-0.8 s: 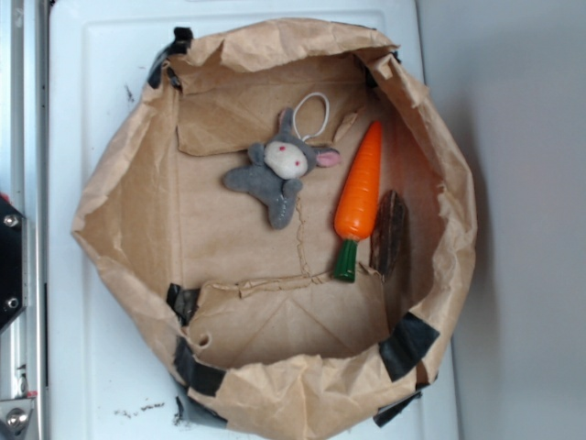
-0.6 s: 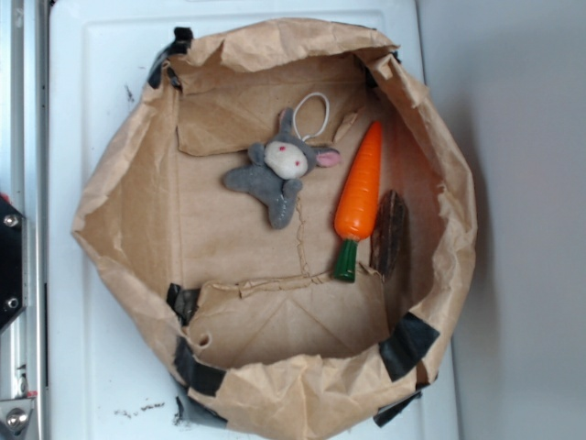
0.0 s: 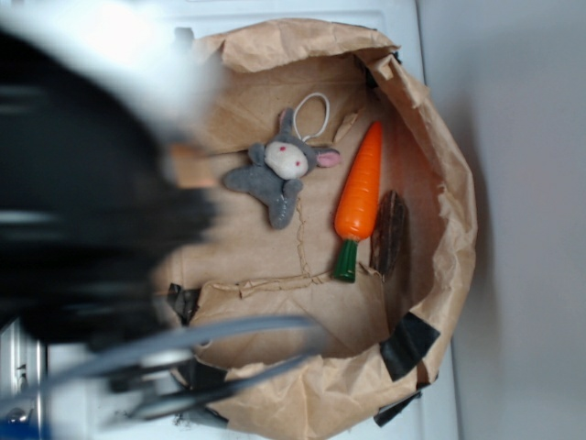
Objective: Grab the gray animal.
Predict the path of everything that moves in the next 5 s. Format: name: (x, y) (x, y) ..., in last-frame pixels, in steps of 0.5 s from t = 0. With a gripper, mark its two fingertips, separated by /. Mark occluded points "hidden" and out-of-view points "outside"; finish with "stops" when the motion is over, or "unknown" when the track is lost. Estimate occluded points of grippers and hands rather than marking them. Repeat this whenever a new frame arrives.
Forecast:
gray plush animal: (278, 171) hidden hidden (278, 171) (278, 171) (278, 171) hidden hidden (275, 174) (273, 179) (274, 192)
orange toy carrot: (359, 201) (359, 201) (359, 201) (359, 201) (359, 201) (364, 197) (375, 179) (364, 174) (360, 174) (367, 169) (370, 170)
black robot gripper: (137, 137)/(137, 302) (186, 132)/(180, 291) (237, 136)/(229, 280) (288, 152)/(284, 267) (329, 153)/(323, 249) (360, 147)/(348, 231) (361, 144)/(340, 227) (322, 131)/(313, 225) (295, 119)/(293, 220) (317, 129)/(309, 219) (319, 156)/(311, 206)

